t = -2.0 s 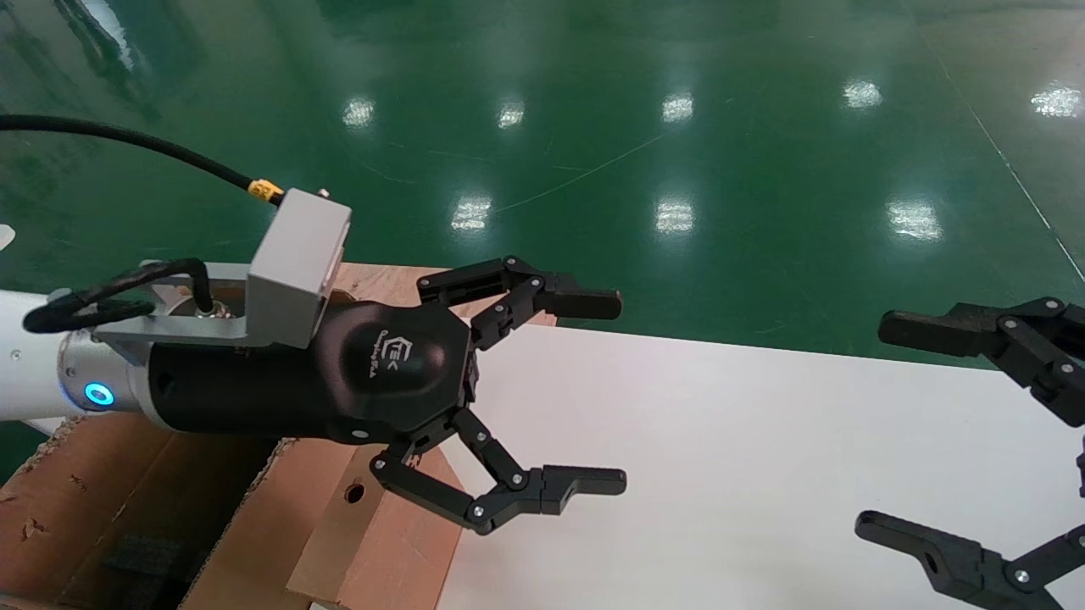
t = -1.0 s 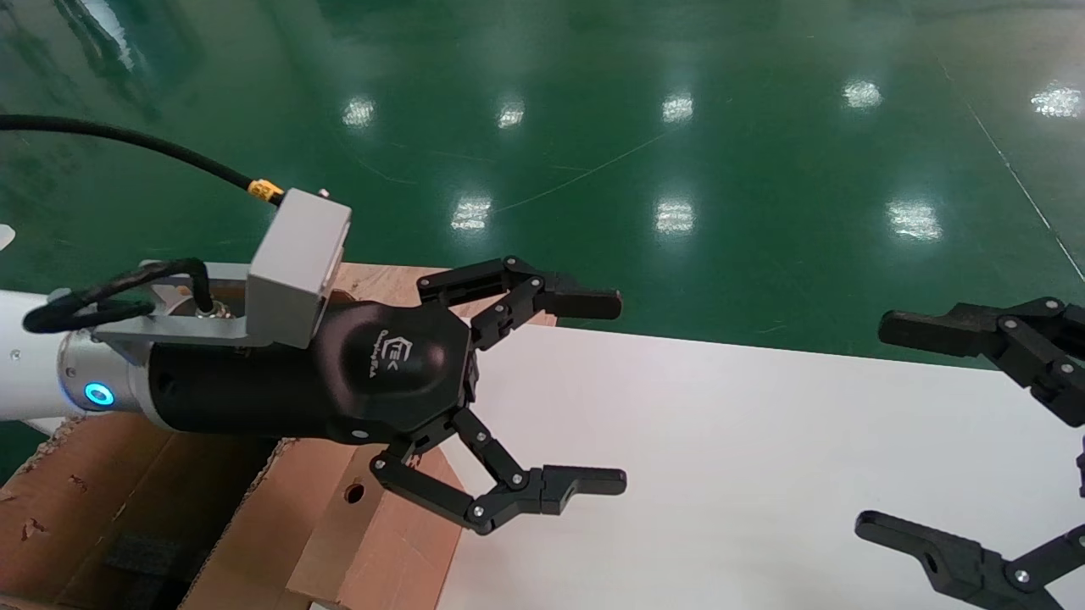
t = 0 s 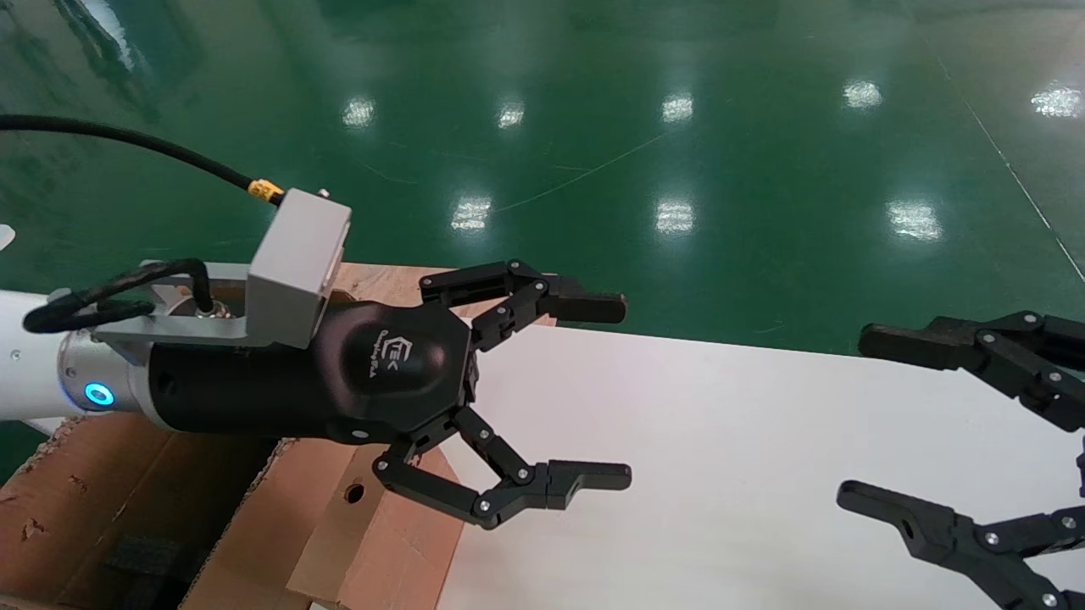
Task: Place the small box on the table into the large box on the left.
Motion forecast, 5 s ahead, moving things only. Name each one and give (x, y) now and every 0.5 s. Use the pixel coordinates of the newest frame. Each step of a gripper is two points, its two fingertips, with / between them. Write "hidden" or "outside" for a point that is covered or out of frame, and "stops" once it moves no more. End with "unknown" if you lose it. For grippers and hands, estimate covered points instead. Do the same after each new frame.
robot's left gripper: (635, 469)/(638, 316) (594, 437)/(589, 320) (564, 397)/(552, 302) (547, 376)/(518, 315) (524, 391)/(489, 339) (502, 372)/(455, 330) (490, 375)/(444, 334) (474, 396)/(428, 354) (451, 404)/(407, 359) (440, 438)/(400, 387) (444, 467)/(405, 414)
robot's right gripper: (1080, 575)/outside (1052, 517)/(1063, 425) (1046, 478)/(1049, 454) (1046, 471)/(1048, 460) (1047, 470)/(1048, 460) (1047, 470)/(1048, 459) (1047, 476)/(1050, 453) (1053, 513)/(1064, 424) (1080, 570)/outside outside outside

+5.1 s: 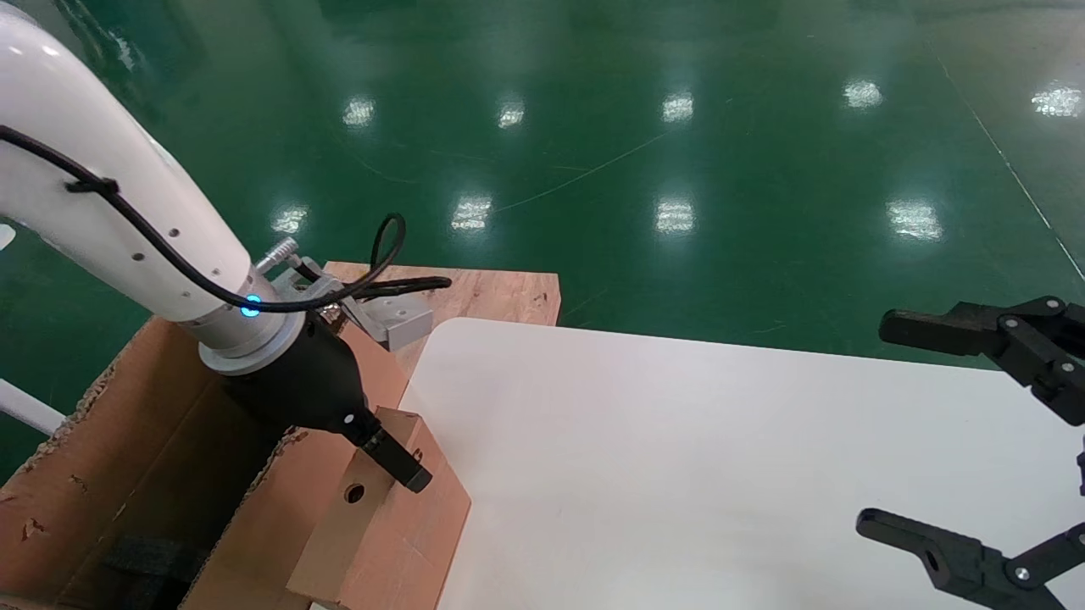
small brown cardboard box: (383, 518) (383, 518) (383, 518) (383, 518) (366, 524) (369, 498) (385, 386) (351, 208) (232, 166) (180, 233) (196, 338)
robot's left gripper: (445, 471)/(406, 418) (447, 482)/(407, 429) (446, 481)/(407, 428) (446, 478)/(408, 428) (443, 472)/(415, 436) (440, 452)/(426, 434) (465, 305)/(450, 295) (389, 116)/(371, 109) (226, 48)/(205, 40) (238, 212)/(221, 204) (243, 263)/(226, 257)

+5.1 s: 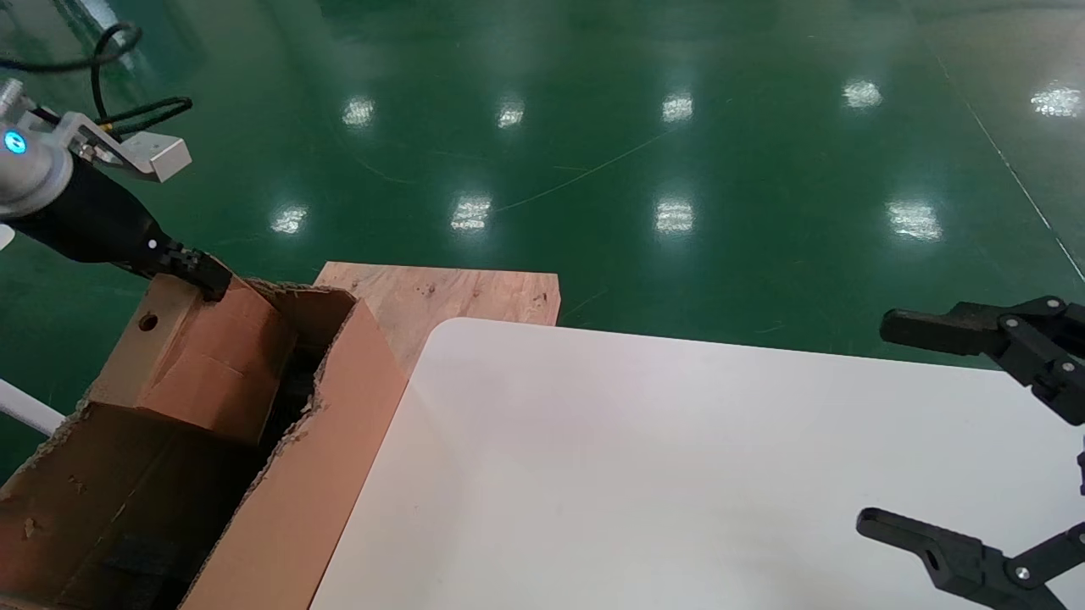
small brown cardboard box: (198, 352) (181, 350) (176, 370) (165, 390) (143, 376) (136, 402) (125, 421) (115, 448) (108, 469) (110, 473) (122, 469)
robot's left gripper: (241, 263)/(224, 257) (233, 270)/(215, 264) (225, 313)/(209, 307) (200, 313)/(185, 308) (188, 309)/(174, 304) (181, 325)/(167, 320) (173, 348)/(159, 343) (162, 375)/(148, 370) (155, 393)/(142, 388) stops

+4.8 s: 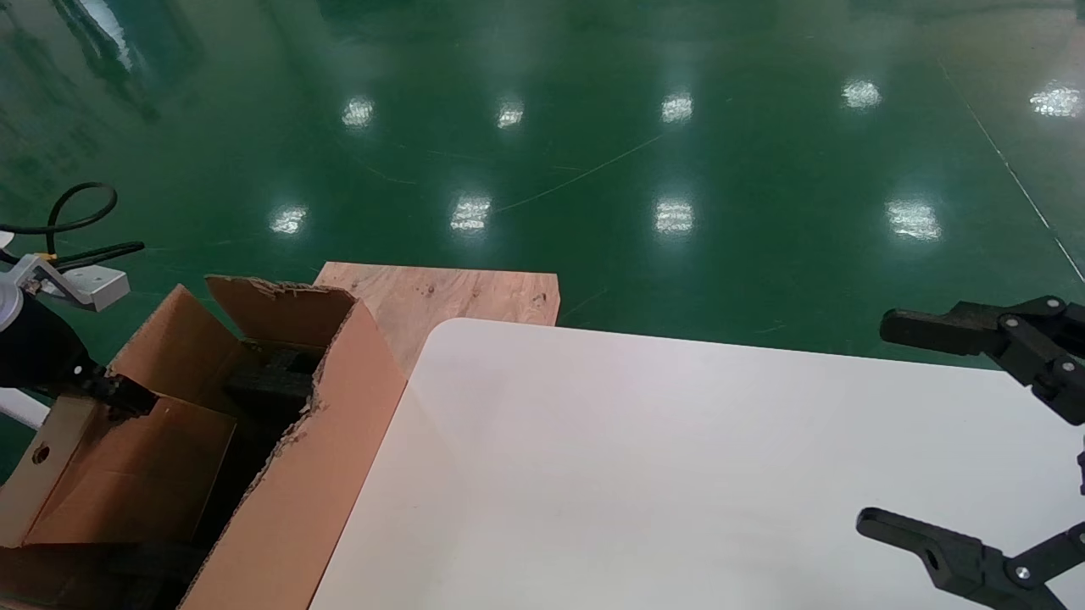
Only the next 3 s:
small brown cardboard box: (112, 473) (172, 474) (234, 486) stops
robot's left gripper: (157, 397)/(140, 390) (164, 399)/(128, 385) (267, 340)/(218, 325) (412, 303)/(368, 291) (469, 321)/(430, 304) (555, 350)/(525, 316) (614, 375)/(594, 313)

